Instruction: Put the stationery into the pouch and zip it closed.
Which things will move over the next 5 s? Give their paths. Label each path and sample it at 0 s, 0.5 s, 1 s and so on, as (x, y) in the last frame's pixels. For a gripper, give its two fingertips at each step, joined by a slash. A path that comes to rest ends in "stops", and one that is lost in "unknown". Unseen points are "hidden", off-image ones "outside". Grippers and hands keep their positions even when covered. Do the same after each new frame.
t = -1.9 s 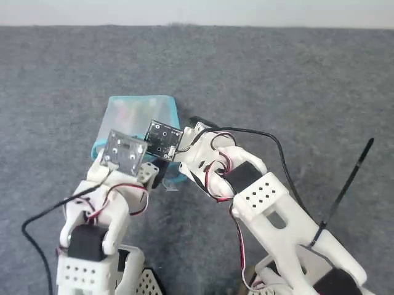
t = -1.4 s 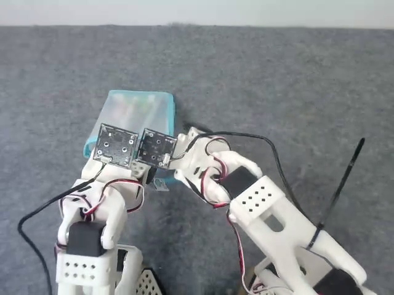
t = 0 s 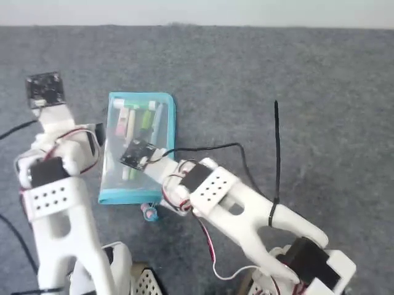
translucent blue zipper pouch: (138, 147) (139, 142) (139, 137) (140, 132) (141, 124) (143, 116) (145, 108) (153, 114) stops
left gripper: (79, 138)/(100, 128) (73, 135)/(94, 126) (67, 133)/(89, 124) (61, 131)/(84, 122) (63, 131)/(86, 123) (65, 131)/(88, 123) (68, 132)/(90, 123) (68, 132)/(90, 123) (68, 132)/(90, 123) (70, 131)/(92, 123) (73, 131)/(94, 123)
right gripper: (158, 192)/(165, 184) (160, 188)/(167, 180) (163, 183)/(169, 177) (165, 179)/(171, 174) (174, 163)/(180, 158) (183, 146)/(189, 143) (191, 130)/(198, 127) (203, 147)/(209, 144) (218, 155)/(224, 153) stops

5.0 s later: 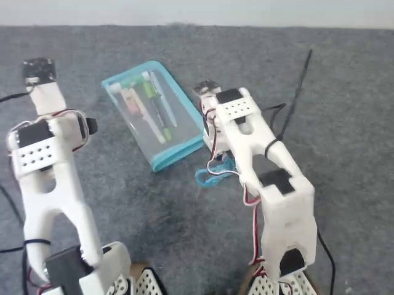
translucent blue zipper pouch: (155, 116) (158, 113) (161, 113) (162, 119) (157, 120) (155, 122) (157, 123) (160, 123) (162, 123) (163, 124) (169, 127)
left gripper: (73, 131)/(94, 123) (92, 137)/(117, 132) (106, 140)/(136, 138) (107, 131)/(134, 130) (109, 127)/(124, 127) (110, 127)/(118, 127) (115, 129)/(121, 129) (121, 131)/(128, 131) (125, 132)/(132, 132) (125, 131)/(132, 131) (126, 129)/(133, 129)
right gripper: (219, 155)/(225, 152) (214, 136)/(220, 133) (209, 124)/(215, 121) (208, 138)/(218, 130) (202, 154)/(235, 128) (207, 152)/(249, 118) (212, 151)/(255, 117) (214, 157)/(256, 124) (208, 156)/(245, 129) (195, 152)/(214, 138) (179, 175)/(186, 170)

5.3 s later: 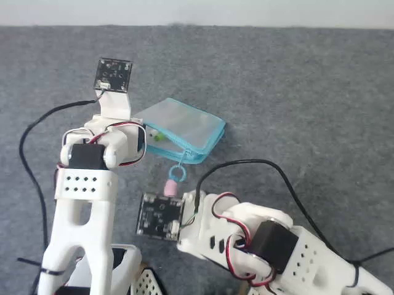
translucent blue zipper pouch: (177, 130) (177, 130) (177, 130) (177, 130) (177, 129) (175, 126) (168, 113) (169, 101) (169, 102) (169, 108) (171, 114)
left gripper: (127, 128)/(134, 128) (127, 128)/(134, 128) (127, 128)/(134, 128) (127, 128)/(134, 128) (128, 128)/(135, 128) (124, 130)/(137, 131) (117, 143)/(153, 146) (145, 145)/(184, 154) (156, 136)/(185, 140) (154, 131)/(164, 130) (137, 128)/(144, 127)
right gripper: (166, 202)/(171, 197) (179, 218)/(198, 192) (182, 193)/(210, 155) (184, 167)/(222, 118) (185, 154)/(213, 119) (187, 143)/(201, 129) (193, 133)/(199, 128) (191, 122)/(198, 117) (191, 124)/(197, 119) (189, 131)/(196, 126) (188, 140)/(195, 134)

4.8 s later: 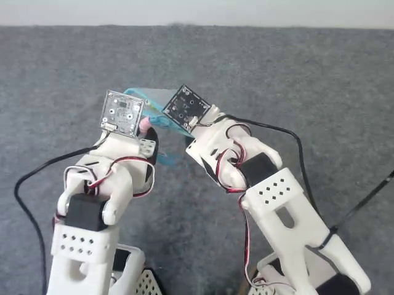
translucent blue zipper pouch: (169, 112) (175, 116) (183, 115) (190, 114) (198, 114) (198, 114) (204, 116) (196, 127) (205, 131) (212, 132) (211, 130)
left gripper: (144, 128)/(151, 128) (127, 127)/(134, 127) (133, 127)/(139, 127) (138, 127)/(144, 127) (151, 132)/(158, 133) (151, 132)/(158, 133) (149, 129)/(155, 129) (133, 128)/(139, 128) (148, 132)/(154, 133) (158, 136)/(164, 137) (153, 137)/(159, 138)
right gripper: (187, 138)/(193, 132) (190, 144)/(196, 138) (192, 146)/(199, 139) (194, 147)/(202, 140) (186, 152)/(216, 122) (185, 149)/(198, 135) (198, 143)/(204, 137) (215, 159)/(227, 148) (193, 169)/(217, 141) (183, 169)/(206, 138) (178, 163)/(193, 130)

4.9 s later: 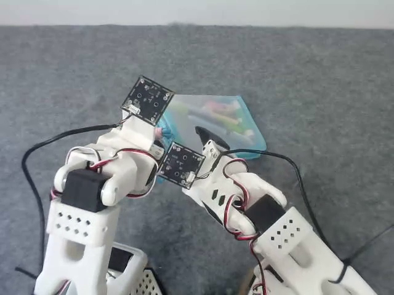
translucent blue zipper pouch: (211, 130) (209, 129) (201, 124) (205, 124) (206, 141) (203, 152) (203, 152) (203, 152) (203, 153) stops
left gripper: (151, 136)/(158, 138) (154, 137)/(161, 138) (138, 129)/(144, 129) (145, 133)/(151, 134) (156, 127)/(166, 130) (139, 125)/(151, 127) (129, 153)/(140, 158) (132, 176)/(142, 187) (131, 181)/(142, 195) (129, 183)/(139, 198) (128, 184)/(138, 199)
right gripper: (179, 165)/(196, 127) (179, 158)/(188, 144) (196, 168)/(204, 158) (192, 163)/(210, 140) (189, 163)/(215, 128) (204, 169)/(221, 147) (202, 173)/(210, 164) (188, 182)/(196, 176) (186, 189)/(193, 183) (189, 192)/(197, 186) (192, 194)/(199, 187)

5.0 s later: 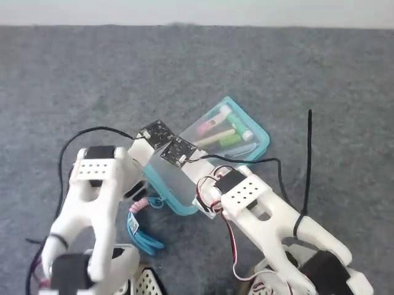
translucent blue zipper pouch: (203, 155) (203, 154) (201, 154) (201, 154) (201, 153) (203, 149) (215, 135) (219, 129) (217, 126) (213, 121) (218, 119)
left gripper: (128, 184)/(138, 199) (133, 184)/(143, 197) (123, 184)/(131, 197) (140, 199)/(149, 213) (142, 202)/(148, 209) (144, 185)/(149, 190) (173, 147)/(178, 150) (188, 123)/(193, 124) (186, 121)/(192, 122) (182, 120)/(188, 121) (181, 120)/(187, 121)
right gripper: (192, 194)/(199, 187) (191, 194)/(199, 187) (215, 173)/(223, 167) (220, 172)/(228, 167) (220, 172)/(228, 167) (220, 172)/(228, 167) (223, 167)/(231, 161) (226, 179)/(244, 160) (208, 189)/(222, 157) (195, 174)/(209, 149) (199, 162)/(211, 138)

